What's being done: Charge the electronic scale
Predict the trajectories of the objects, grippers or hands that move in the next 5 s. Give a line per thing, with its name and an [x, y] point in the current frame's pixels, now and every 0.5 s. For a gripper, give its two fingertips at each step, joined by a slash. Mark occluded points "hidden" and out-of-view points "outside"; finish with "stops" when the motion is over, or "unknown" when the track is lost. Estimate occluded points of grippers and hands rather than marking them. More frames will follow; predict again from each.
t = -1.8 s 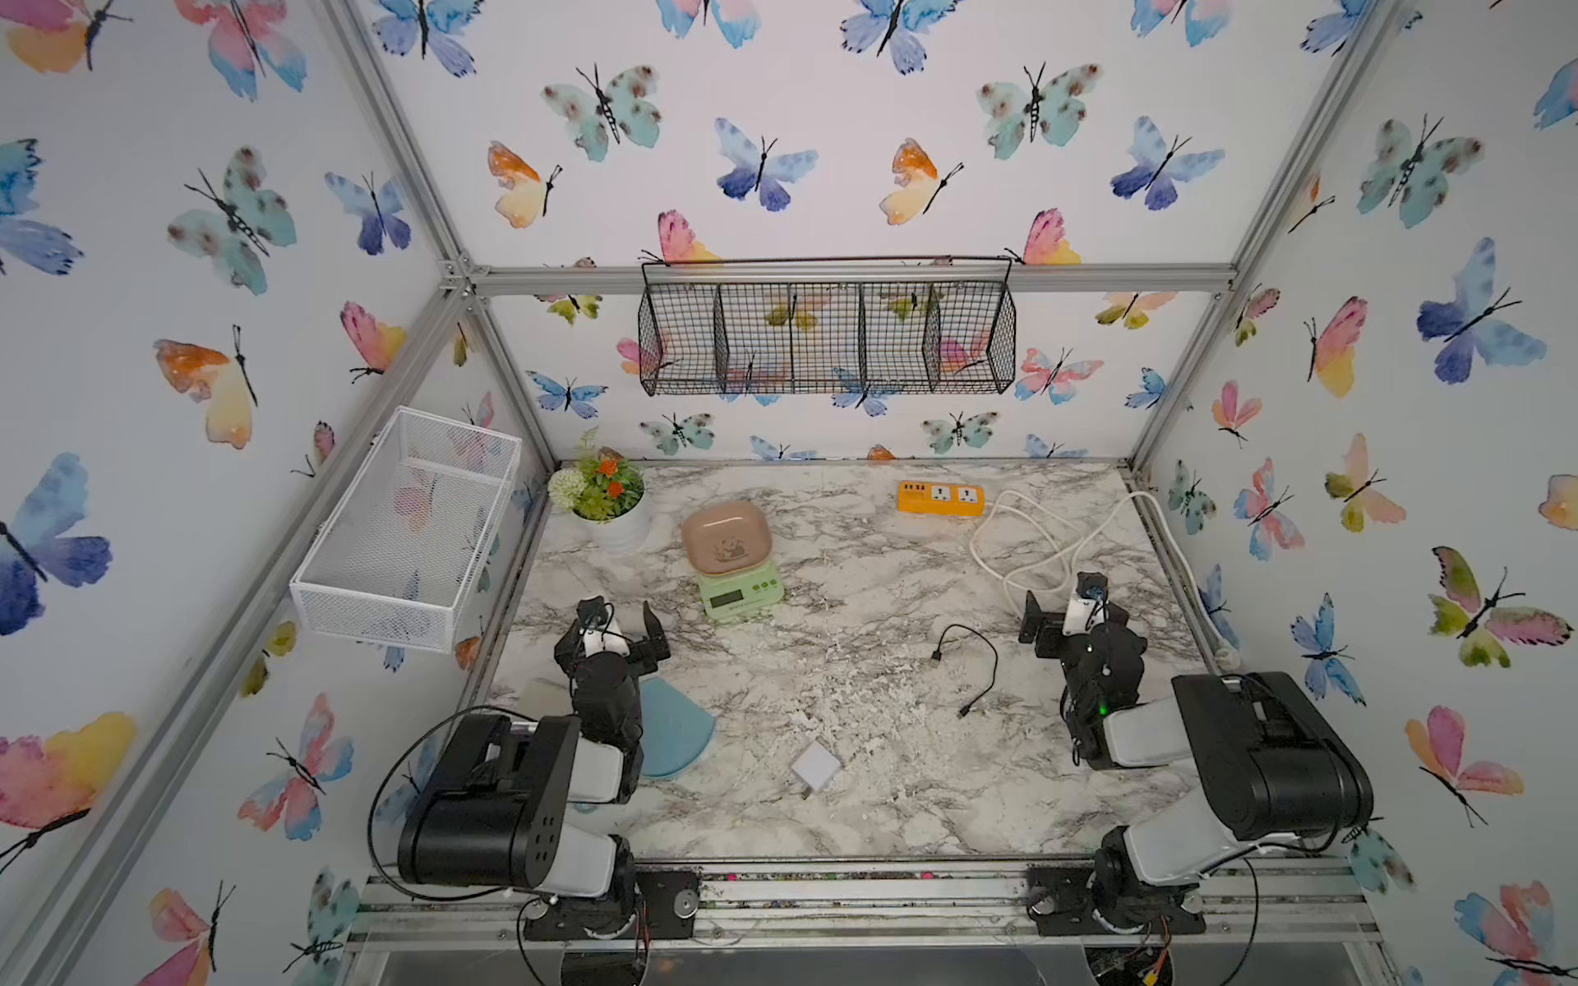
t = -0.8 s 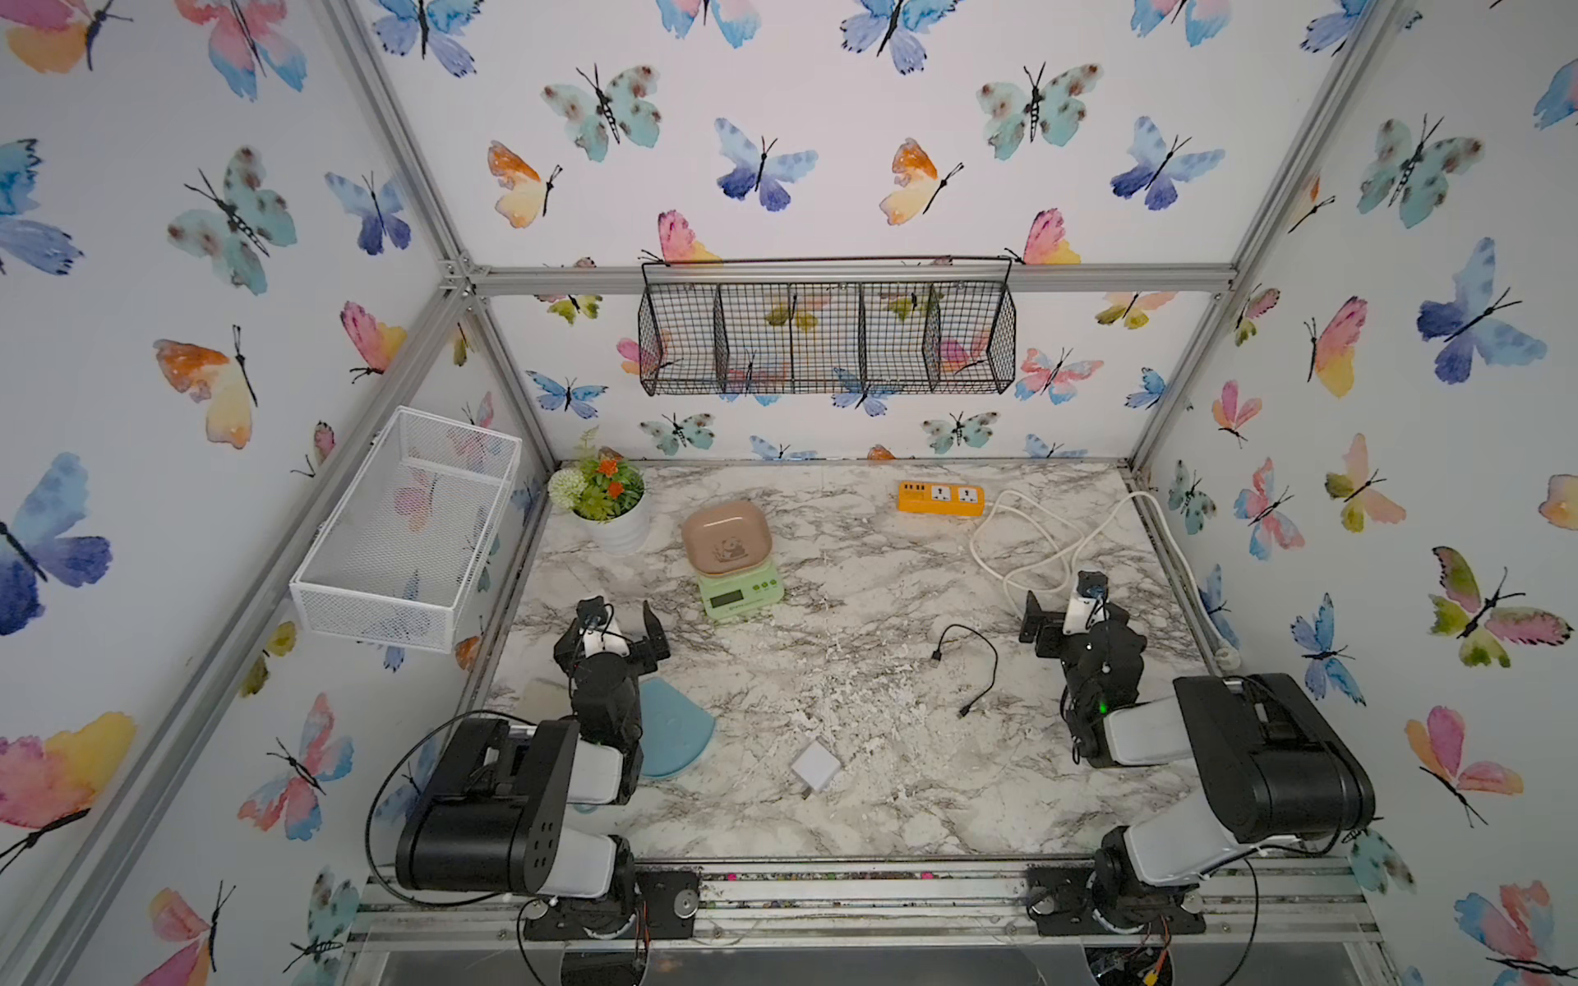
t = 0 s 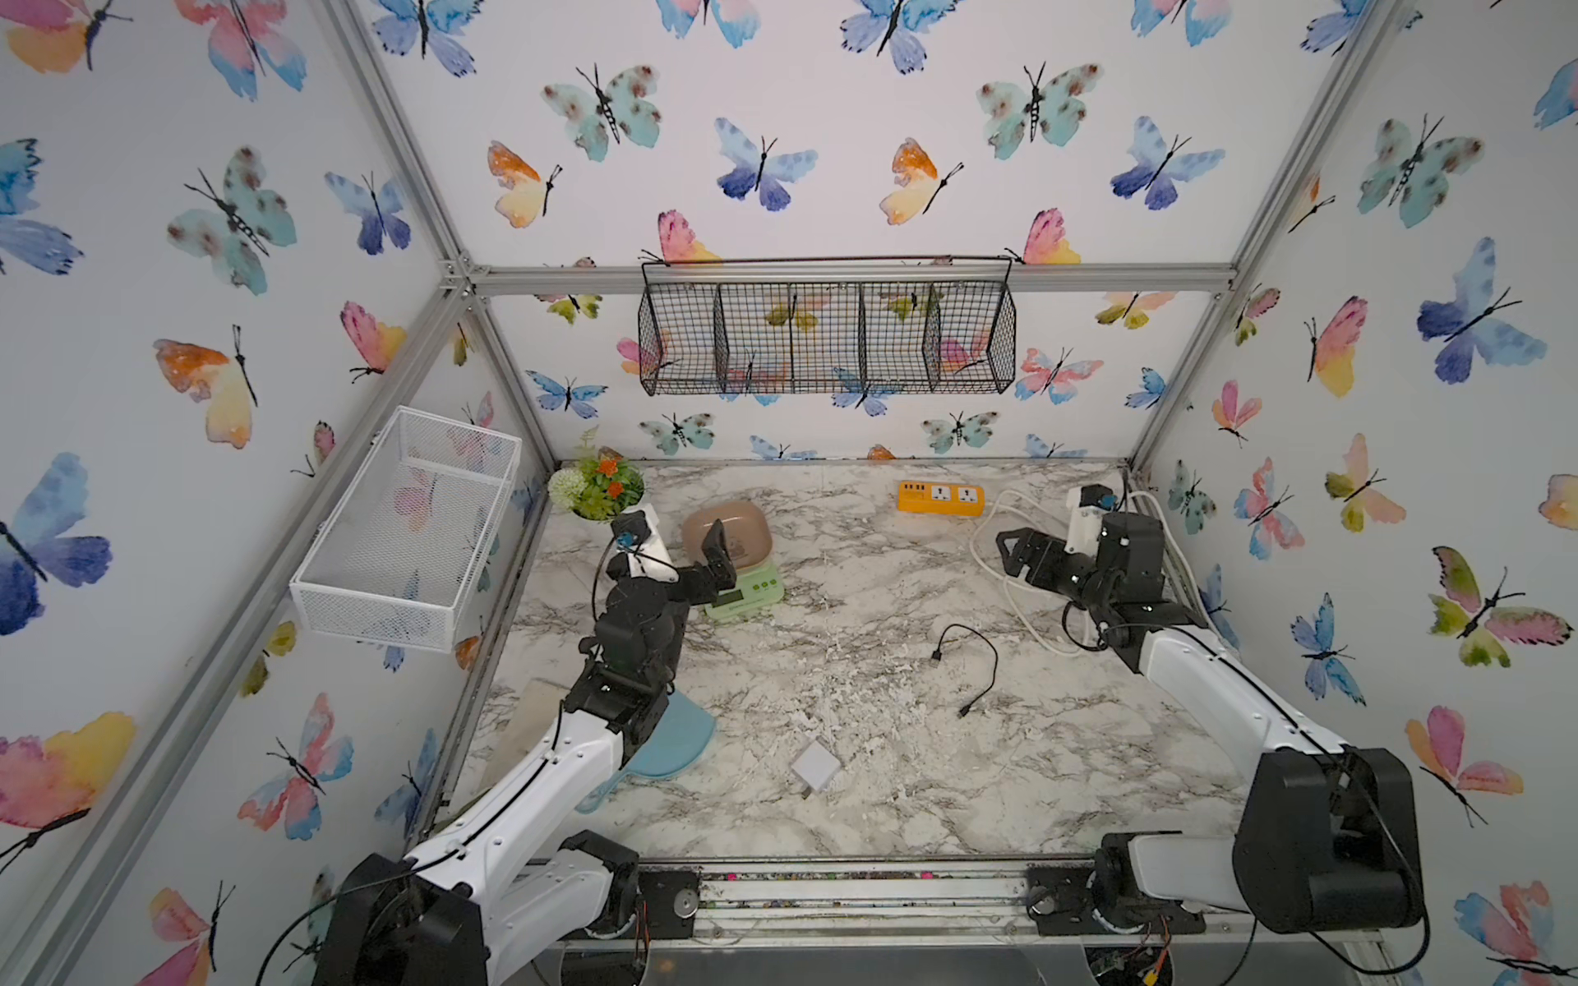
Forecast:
black USB cable: [971, 661] [971, 661] [971, 661] [971, 661] [981, 648] [967, 611] [960, 583] [962, 576] [957, 578] [928, 577] [916, 597]
left gripper: [639, 518]/[720, 520] [786, 579]/[814, 574] [811, 597]/[836, 597] [821, 604]/[848, 604] [831, 609]/[856, 609] [871, 601]/[899, 610] [914, 594]/[936, 608] [937, 589]/[945, 597] [942, 587]/[944, 592] [910, 579]/[912, 585] [875, 584]/[877, 592]
right gripper: [996, 535]/[1031, 530] [942, 631]/[964, 609] [930, 624]/[944, 604] [937, 631]/[942, 621] [934, 629]/[939, 619] [934, 585]/[939, 579] [938, 556]/[942, 551] [944, 552]/[947, 547] [946, 551]/[950, 545] [931, 555]/[945, 526] [901, 571]/[911, 523]

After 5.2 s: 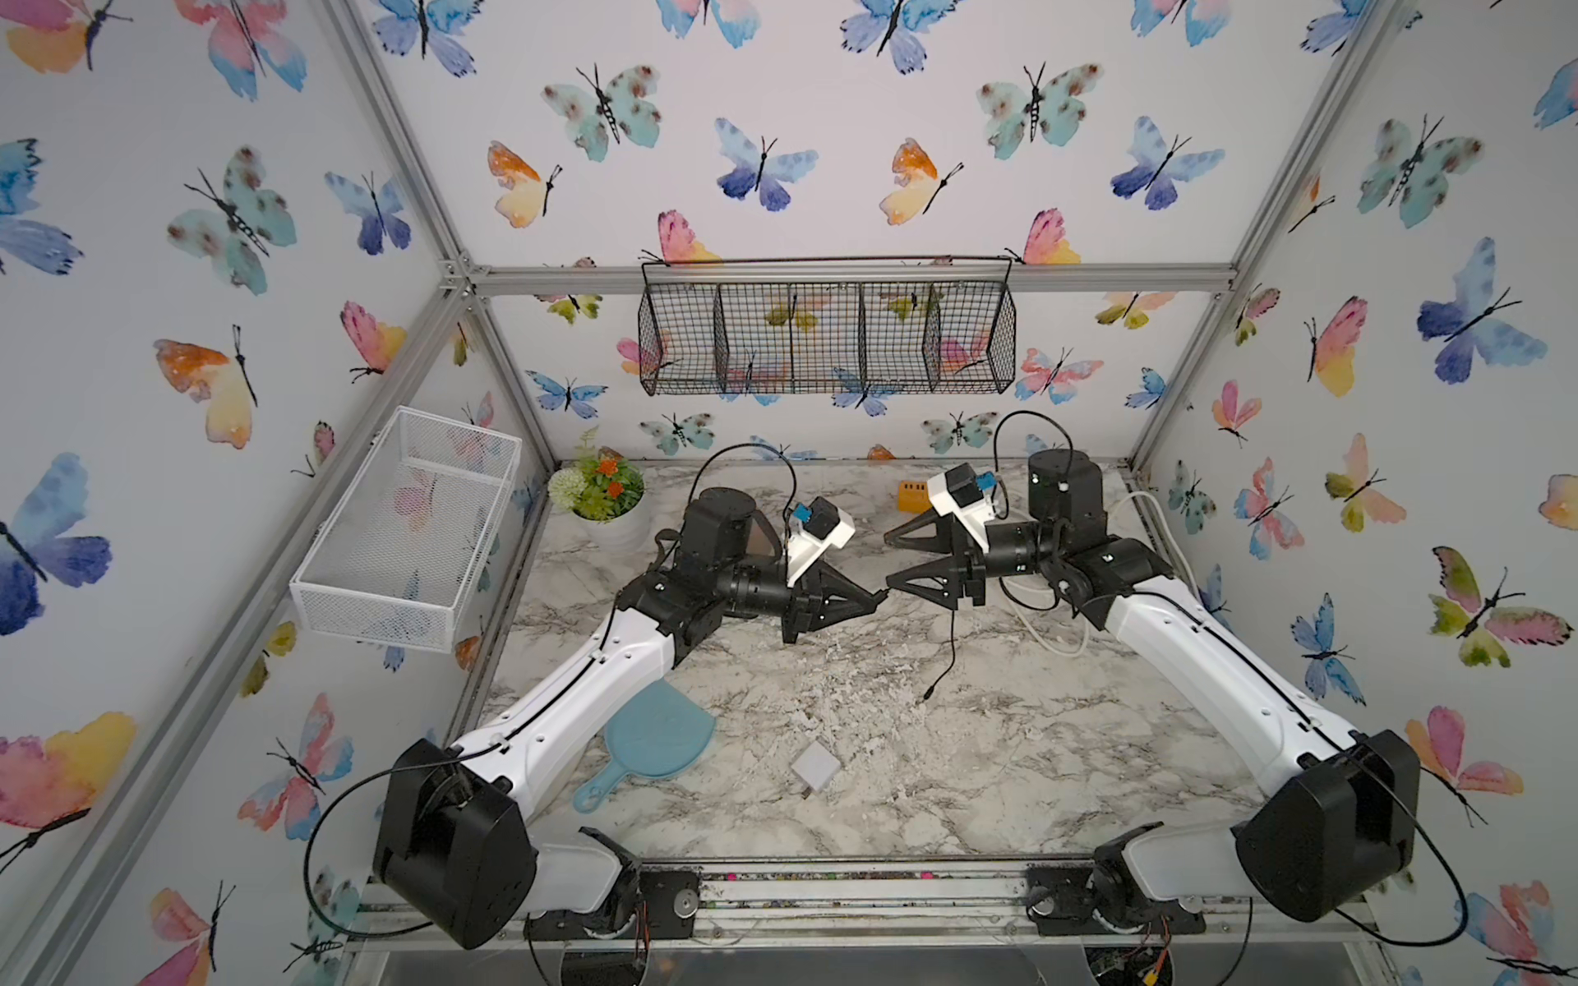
black USB cable: [932, 621] [916, 615] [924, 620] [927, 619] [929, 610] [946, 601] [952, 602] [954, 606] [948, 631] [939, 662] [937, 655]
white charger adapter: [816, 767] [816, 767] [816, 767] [816, 767] [816, 767] [816, 767] hidden hidden hidden [856, 629] [861, 634]
left gripper: [878, 599]/[878, 606] [878, 600]/[878, 606] [878, 601]/[878, 608] [878, 599]/[878, 611] [842, 586]/[874, 634] [831, 695]/[865, 714] [808, 759]/[844, 765] [807, 761]/[835, 773] [824, 699]/[849, 716] [844, 614]/[866, 644] [849, 619]/[868, 651]
right gripper: [888, 579]/[885, 537] [883, 597]/[883, 564] [881, 597]/[881, 579] [878, 595]/[878, 587] [875, 587]/[875, 582] [896, 568]/[896, 563] [900, 572]/[900, 567] [902, 576]/[902, 571] [896, 602]/[896, 597] [885, 635]/[885, 630] [882, 630]/[882, 625]

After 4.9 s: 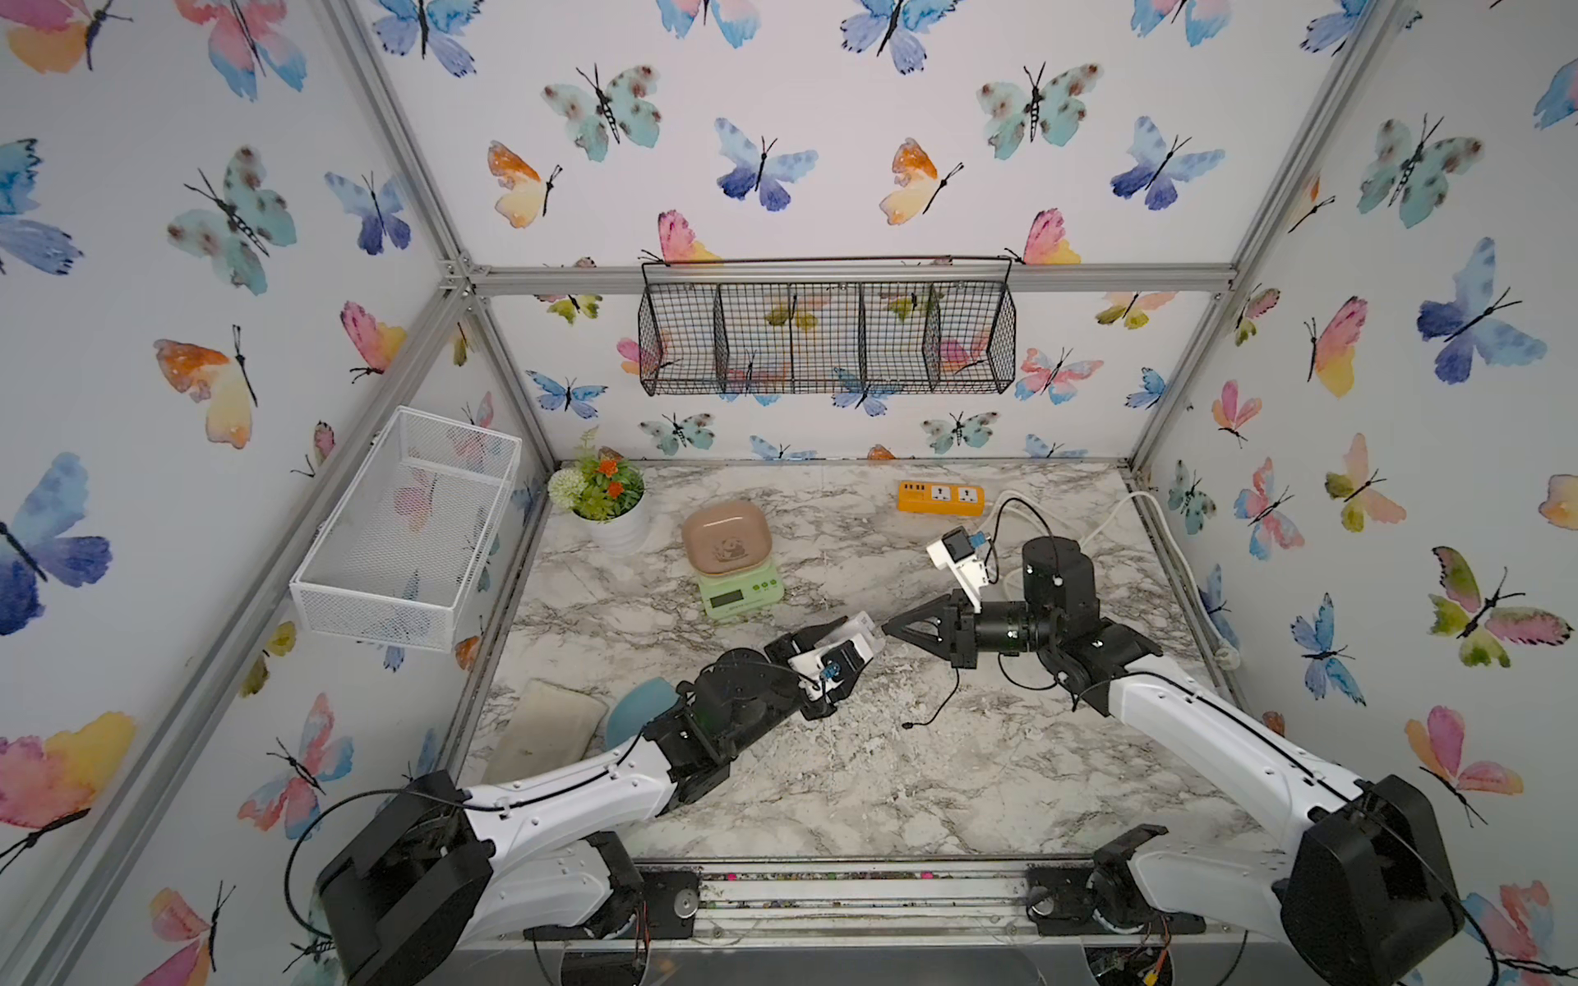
black USB cable: [937, 656] [934, 653] [934, 656] [930, 658] [922, 658] [909, 653] [905, 653] [899, 651] [913, 626] [970, 574] [1028, 535]
white charger adapter: [860, 634] [863, 636] [863, 636] [857, 638] [851, 638] [853, 629] [855, 629] [860, 629] [876, 602] [941, 548] [1017, 505]
left gripper: [848, 619]/[868, 651] [851, 621]/[870, 653] [851, 621]/[870, 653] [849, 624]/[867, 653] [843, 626]/[863, 653] [846, 614]/[865, 643] [847, 614]/[867, 644] [852, 616]/[872, 646] [853, 593]/[886, 638] [856, 549]/[909, 606] [866, 535]/[917, 574]
right gripper: [883, 631]/[883, 626] [880, 626]/[880, 621] [880, 629]/[880, 624] [874, 634]/[874, 629] [865, 636]/[865, 631] [874, 651]/[868, 623] [872, 649]/[867, 620] [871, 642]/[866, 617] [879, 606]/[879, 594] [937, 550]/[942, 537] [1011, 510]/[1016, 497]

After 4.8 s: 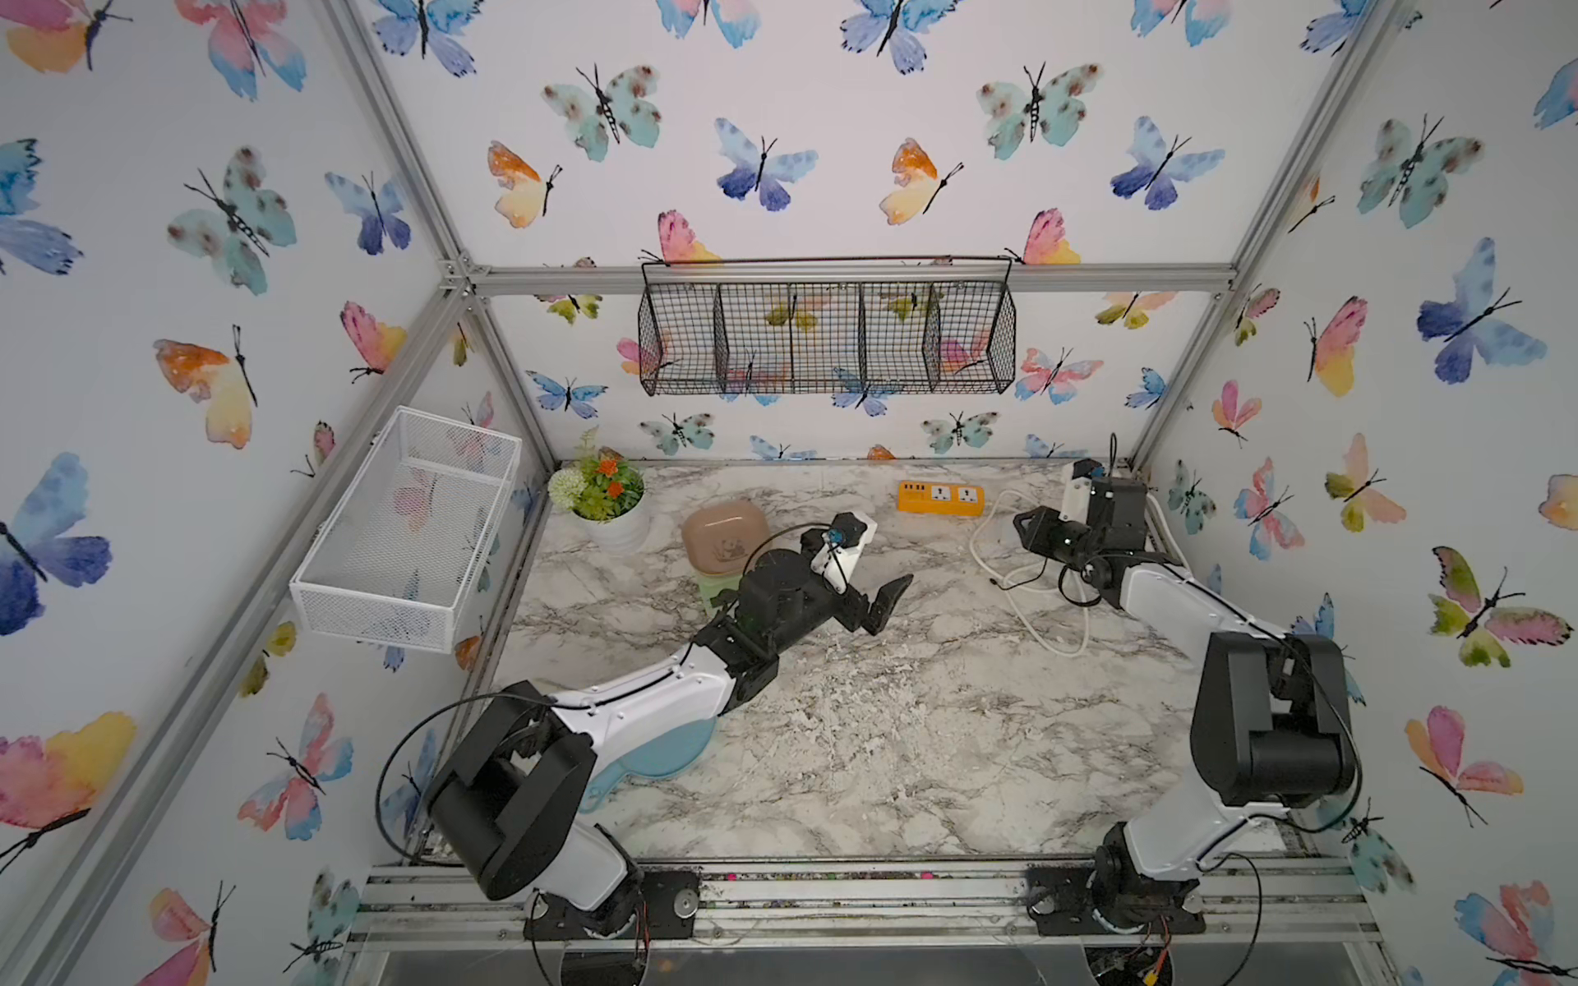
black USB cable: [1035, 552] [1018, 510] [993, 492] [974, 511] [961, 555] [961, 575] [963, 590] [960, 603] stops
white charger adapter: [1021, 523] [1011, 479] [992, 461] [976, 479] [955, 520] [948, 532] [940, 555] [936, 579] stops
orange power strip: [939, 498] [939, 498] [939, 498] [937, 508] [932, 561] [928, 588] stops
left gripper: [860, 535]/[912, 574] [873, 535]/[925, 574] [880, 540]/[932, 580] [882, 546]/[934, 586] [879, 554]/[927, 590] [862, 572]/[908, 607] [846, 592]/[890, 627] stops
right gripper: [1013, 528]/[1018, 515] [1007, 483]/[1012, 470] [990, 462]/[995, 450] [976, 481]/[979, 469] [953, 522]/[957, 510] [946, 533]/[951, 520] [936, 554]/[943, 541] [930, 577]/[938, 564] stops

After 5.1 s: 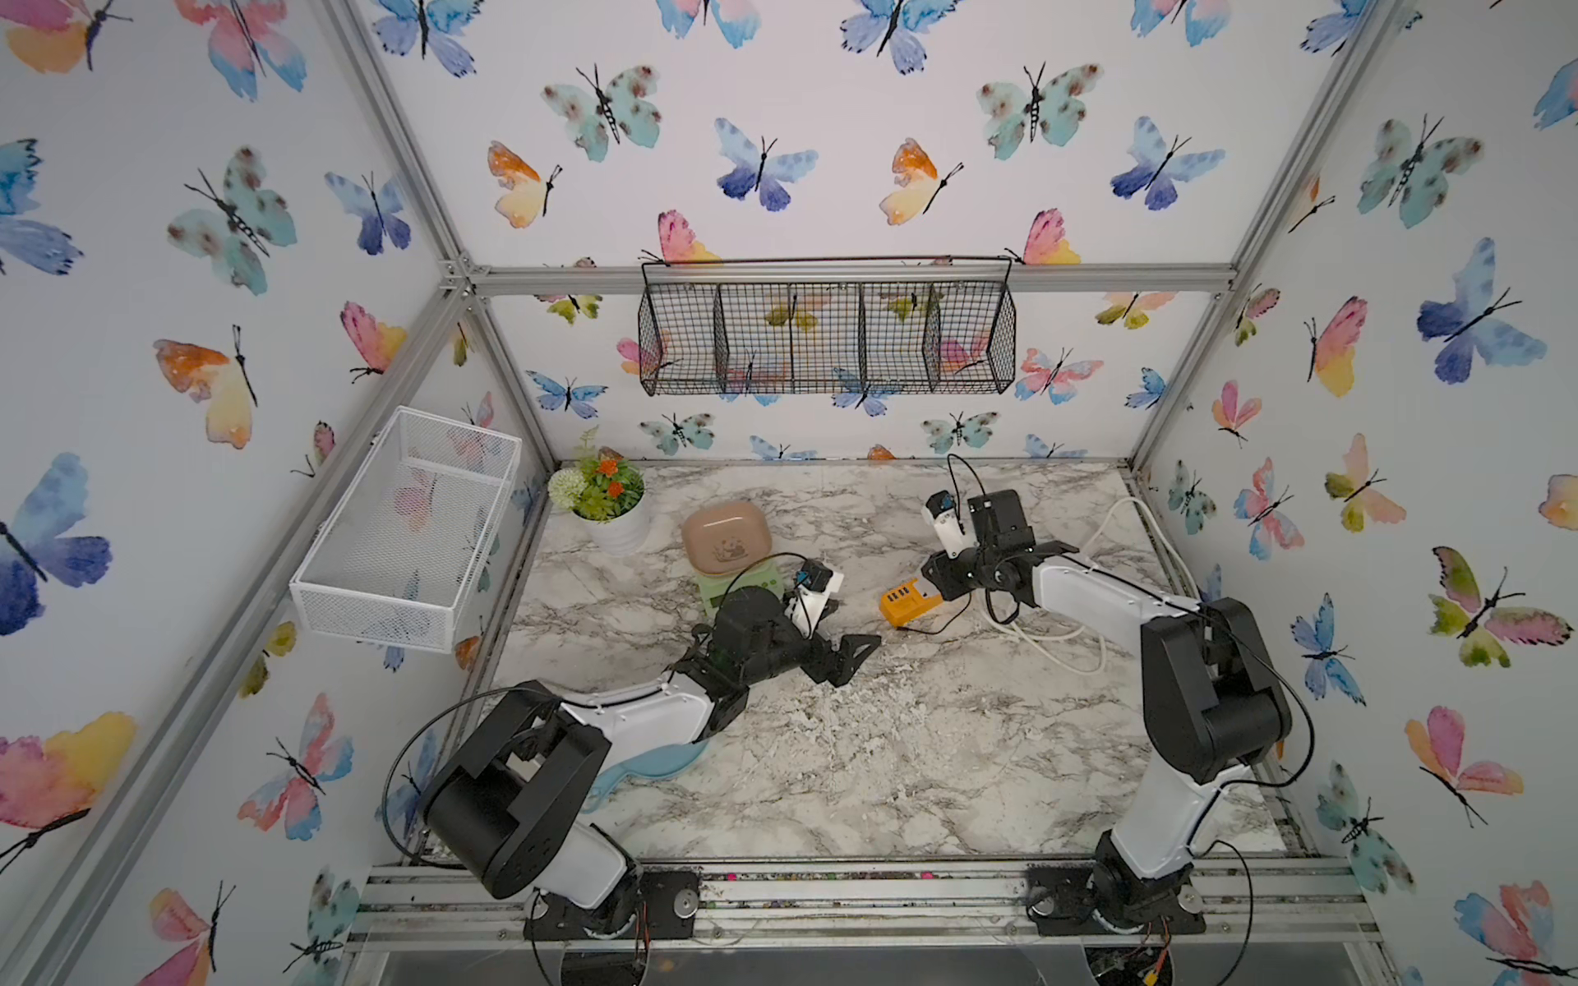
black USB cable: [949, 606] [946, 603] [940, 600] [936, 599] [932, 596] [925, 597] stops
right gripper: [922, 572]/[932, 560] [919, 570]/[928, 558] [914, 566]/[924, 556] [911, 563]/[922, 553] [907, 559]/[919, 549] [905, 577]/[905, 552] [911, 605]/[916, 583] [910, 620]/[919, 605] [907, 621]/[915, 610] stops

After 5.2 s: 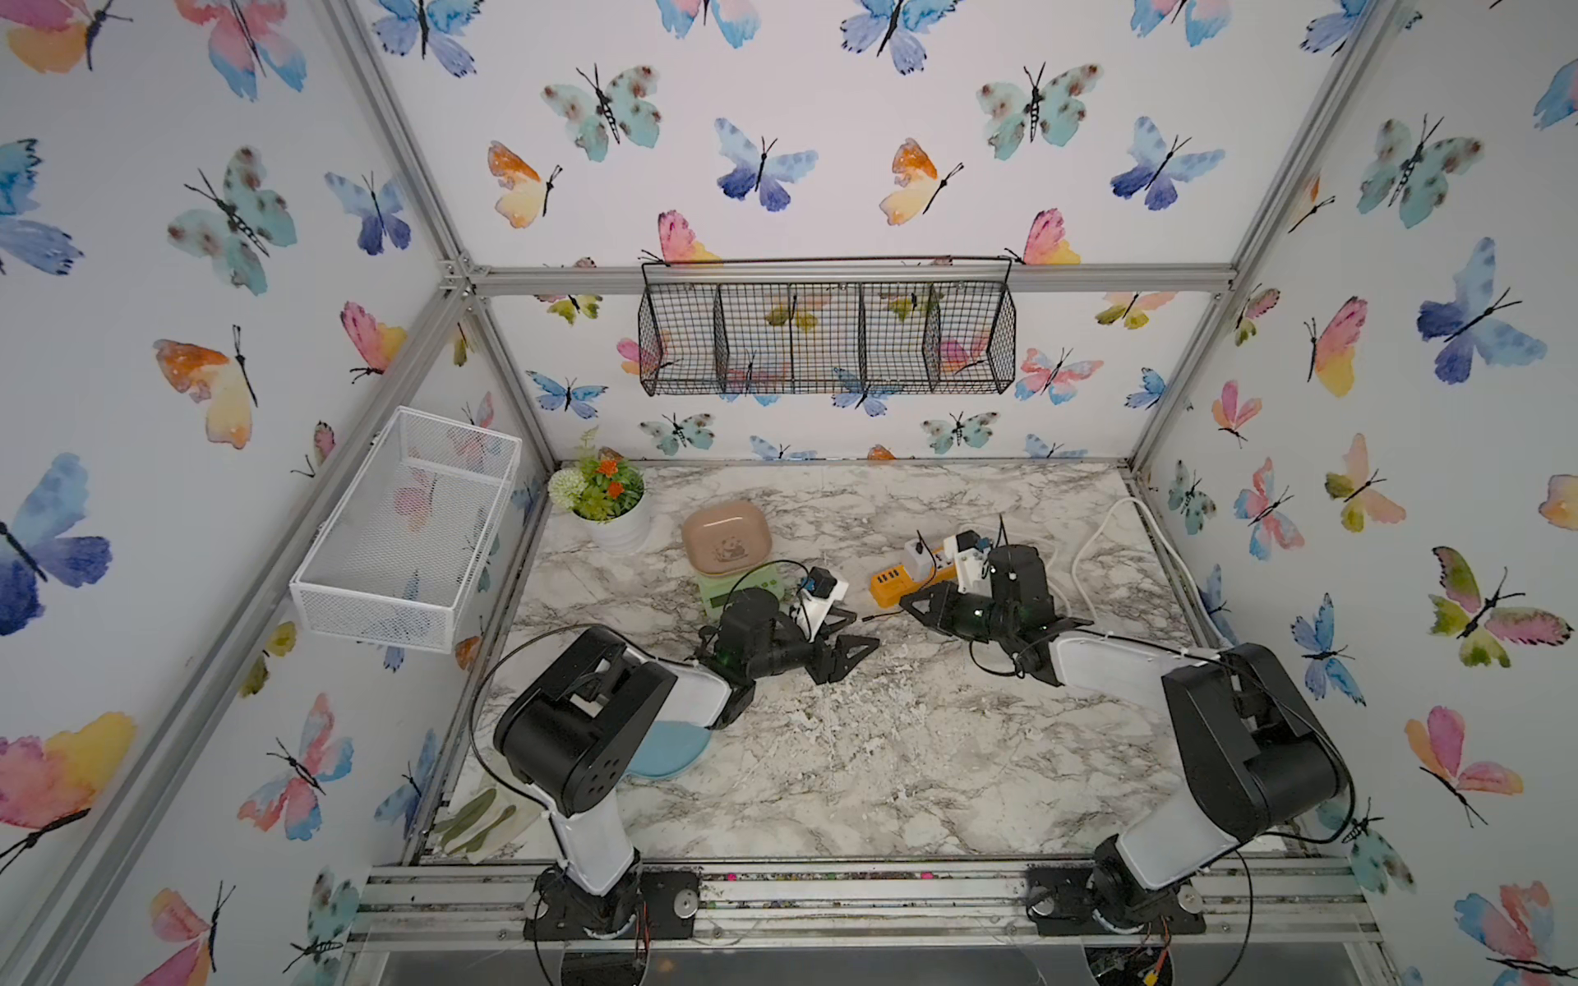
left gripper: [858, 614]/[880, 641] [865, 621]/[878, 636] [870, 626]/[875, 631] [873, 623]/[875, 628] [873, 605]/[875, 610] [875, 583]/[875, 588] stops
right gripper: [900, 604]/[900, 599] [897, 606]/[897, 601] [897, 606]/[897, 601] [904, 606]/[909, 595] [914, 603]/[925, 581] [895, 581]/[900, 555] [885, 572]/[885, 545] [885, 574]/[885, 555] stops

